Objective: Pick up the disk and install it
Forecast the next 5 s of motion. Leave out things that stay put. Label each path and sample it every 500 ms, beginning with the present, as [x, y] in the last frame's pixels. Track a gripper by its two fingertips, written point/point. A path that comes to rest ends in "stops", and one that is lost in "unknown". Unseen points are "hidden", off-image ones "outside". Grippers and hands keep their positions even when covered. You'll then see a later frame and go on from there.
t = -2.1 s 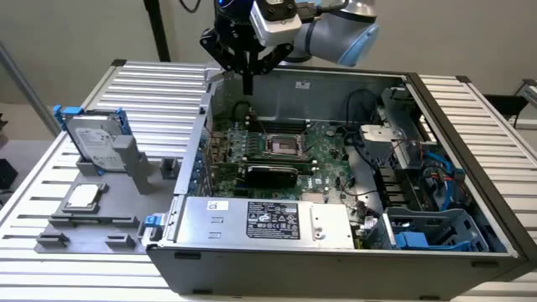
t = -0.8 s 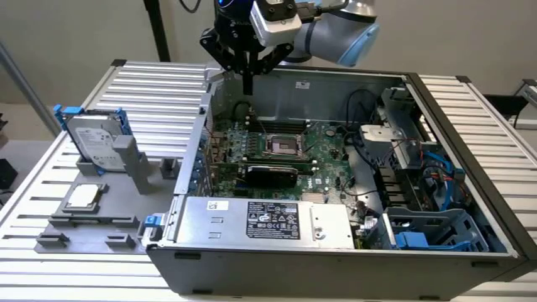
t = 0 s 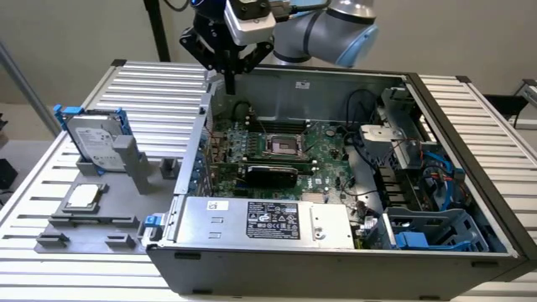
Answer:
gripper: [235, 90]/[235, 90] [221, 89]/[220, 89] [206, 89]/[206, 89] [192, 88]/[191, 88] [177, 88]/[177, 88] [163, 87]/[163, 87] [149, 86]/[149, 86] [135, 86]/[134, 86] [121, 85]/[120, 85] [106, 84]/[106, 84] [92, 84]/[92, 84]

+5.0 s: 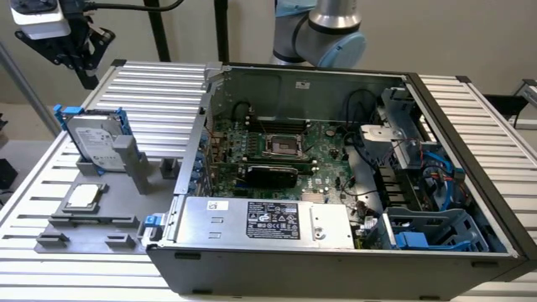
gripper: [92, 84]/[92, 84] [78, 83]/[77, 83] [63, 83]/[63, 83] stops

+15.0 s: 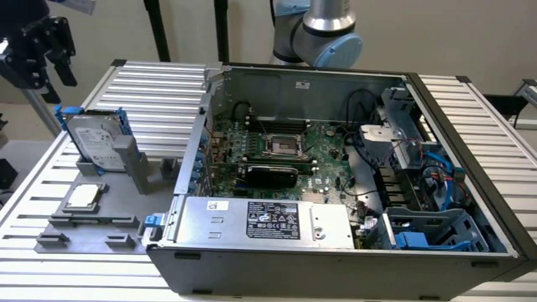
gripper: [70, 84]/[57, 98] [74, 84]/[56, 104] [76, 89]/[59, 108] [78, 93]/[61, 113] [80, 97]/[64, 117] [82, 101]/[66, 121] [85, 105]/[69, 125] [87, 109]/[72, 129] [90, 112]/[75, 132] [91, 114]/[77, 134] [91, 115]/[77, 135]

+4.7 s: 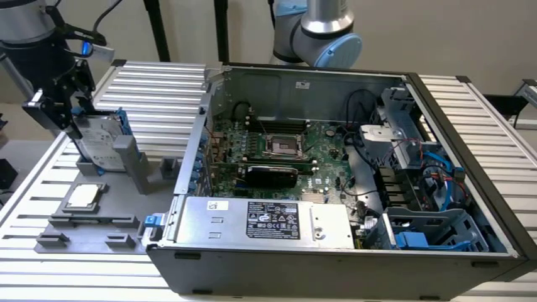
gripper: [91, 114]/[77, 134] [91, 116]/[77, 136] [90, 116]/[76, 136] [90, 116]/[76, 136] [89, 118]/[77, 135] [88, 120]/[78, 134] [87, 121]/[79, 133] [88, 121]/[80, 133] [88, 122]/[81, 133] [87, 124]/[81, 132] [85, 126]/[79, 135]

